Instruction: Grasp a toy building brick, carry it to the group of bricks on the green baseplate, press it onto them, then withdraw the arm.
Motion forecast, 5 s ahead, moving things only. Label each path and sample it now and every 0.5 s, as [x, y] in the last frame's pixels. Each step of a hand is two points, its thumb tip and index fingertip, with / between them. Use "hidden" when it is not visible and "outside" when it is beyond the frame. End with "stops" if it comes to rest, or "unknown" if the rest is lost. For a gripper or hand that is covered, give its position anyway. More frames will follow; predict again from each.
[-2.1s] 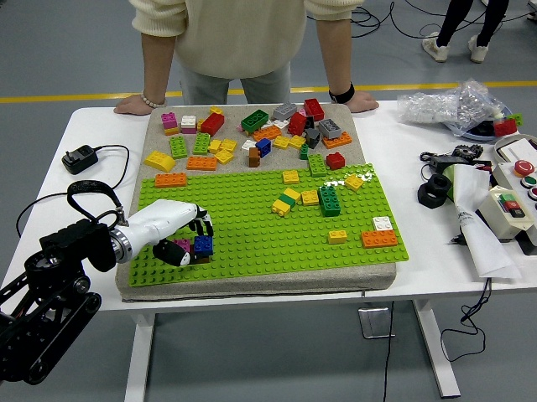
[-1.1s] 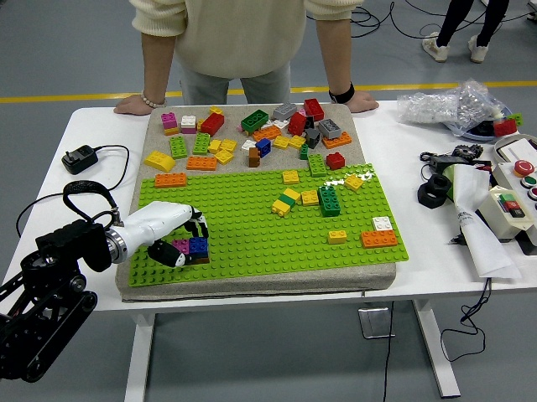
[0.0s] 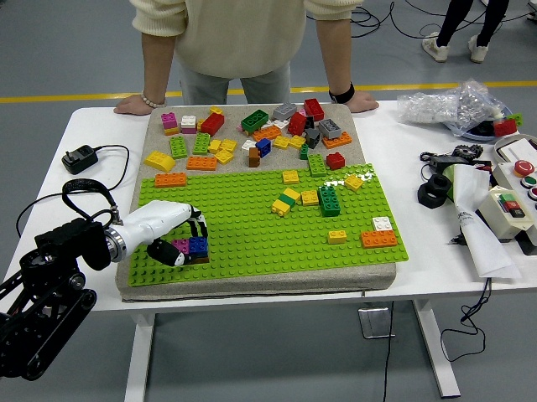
white and black robot hand: [191, 259]/[206, 235] [191, 259]/[206, 233] [190, 260]/[207, 232] [189, 260]/[207, 230] [188, 260]/[209, 224] [188, 259]/[211, 213] [187, 258]/[209, 206] [195, 263]/[203, 214] [210, 271]/[199, 235] [210, 276]/[199, 242] [209, 278]/[199, 244]

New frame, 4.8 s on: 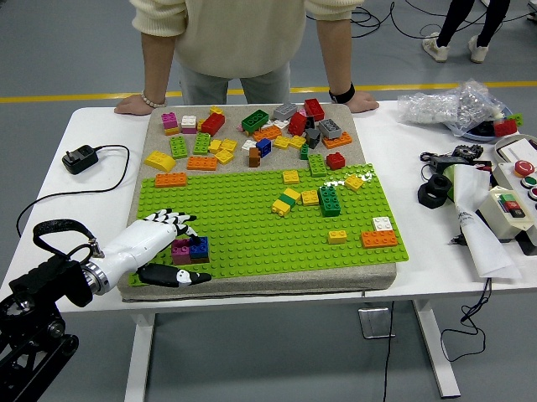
white and black robot hand: [210, 277]/[199, 243] [209, 278]/[199, 245] [210, 278]/[200, 245] [210, 278]/[201, 245] [209, 279]/[201, 245] [207, 258]/[196, 225] [185, 169]/[175, 134] [145, 93]/[137, 71] [111, 82]/[106, 69] [102, 87]/[87, 71] [107, 100]/[85, 75]
human hand on the left: [139, 113]/[115, 111] [139, 113]/[115, 111] [139, 113]/[115, 111] [139, 113]/[115, 111] [139, 113]/[115, 111] [139, 113]/[115, 111] [136, 109]/[115, 111] [100, 70]/[91, 71] outside outside outside
human hand on the right: [354, 111]/[378, 106] [354, 111]/[378, 106] [354, 111]/[378, 106] [354, 111]/[378, 106] [354, 111]/[378, 106] [354, 111]/[378, 106] [346, 103]/[369, 106] [239, 77]/[252, 77] outside outside outside

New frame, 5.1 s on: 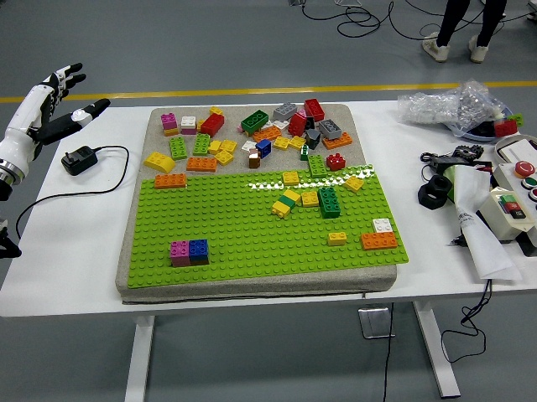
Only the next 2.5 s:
white and black robot hand: [108, 102]/[85, 76] [113, 114]/[83, 76] [96, 96]/[77, 72] [76, 86]/[90, 85] [105, 96]/[96, 65] [112, 95]/[101, 60]

